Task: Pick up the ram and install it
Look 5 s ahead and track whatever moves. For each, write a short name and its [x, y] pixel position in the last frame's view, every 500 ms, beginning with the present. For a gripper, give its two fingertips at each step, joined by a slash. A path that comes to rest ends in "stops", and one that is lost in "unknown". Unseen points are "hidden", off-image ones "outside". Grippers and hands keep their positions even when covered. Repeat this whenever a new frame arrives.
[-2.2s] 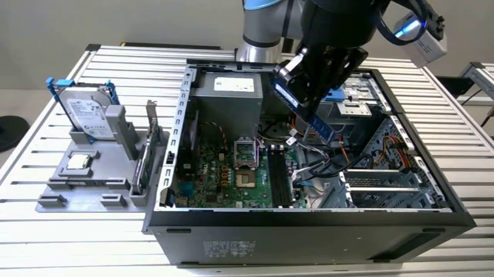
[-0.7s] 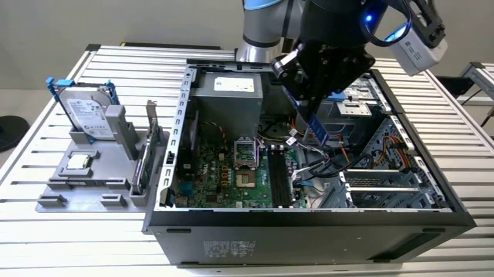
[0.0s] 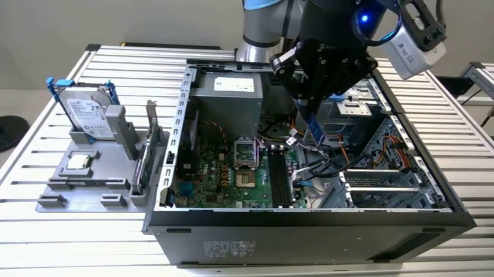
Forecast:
RAM stick: [306, 114] [306, 114] [307, 116] [309, 117] [312, 119] [315, 121] [318, 124] [319, 125] [317, 128] [315, 132] [313, 136]
gripper: [307, 114]/[307, 114] [307, 114]/[307, 114] [308, 115]/[308, 115] [310, 117]/[310, 117] [316, 121]/[316, 121] [318, 121]/[318, 121] [319, 121]/[319, 121] [319, 121]/[319, 121] [317, 126]/[317, 126] [315, 130]/[315, 130] [312, 133]/[312, 133]

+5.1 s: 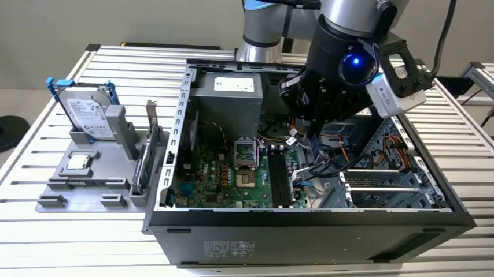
RAM stick: [312, 137] [310, 140] [306, 142] [303, 143] [303, 145] [305, 149] [303, 153] [301, 156] [298, 159] [295, 161] [293, 163]
gripper: [312, 134]/[312, 134] [310, 138]/[310, 138] [305, 139]/[305, 139] [303, 139]/[303, 139] [304, 141]/[304, 141] [305, 145]/[305, 145] [304, 148]/[304, 148] [301, 151]/[301, 151] [298, 155]/[298, 155] [295, 158]/[295, 158] [292, 161]/[292, 161]

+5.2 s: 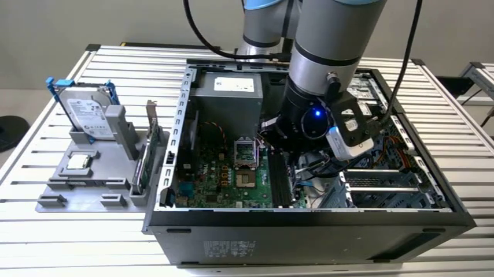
RAM stick: [292, 164] [290, 165] [290, 166] [292, 167] [291, 169] [291, 171] [290, 172] stops
gripper: [291, 161]/[291, 161] [290, 162]/[290, 162] [291, 163]/[291, 163] [292, 166]/[292, 166] [291, 168]/[291, 168] [291, 171]/[291, 171] [290, 173]/[290, 173] stops

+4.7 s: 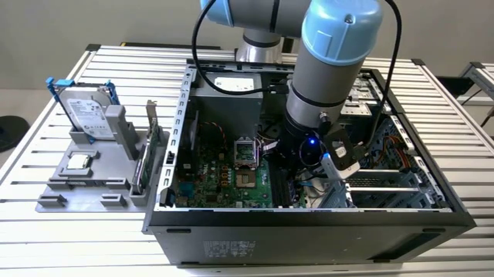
gripper: [290, 176]/[290, 176] [290, 176]/[290, 176] [290, 176]/[290, 176] [290, 176]/[290, 176] [289, 176]/[289, 176] [288, 176]/[288, 176] [288, 176]/[288, 176] [288, 176]/[288, 176] [310, 173]/[268, 173] [311, 169]/[268, 169] [312, 165]/[268, 165]

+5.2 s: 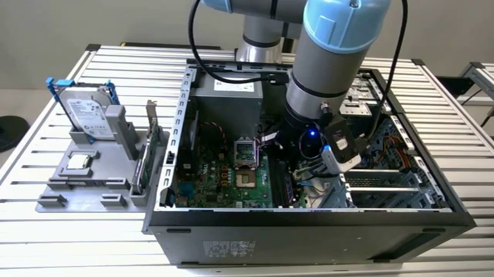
gripper: [312, 163]/[268, 164] [289, 166]/[289, 166] stops

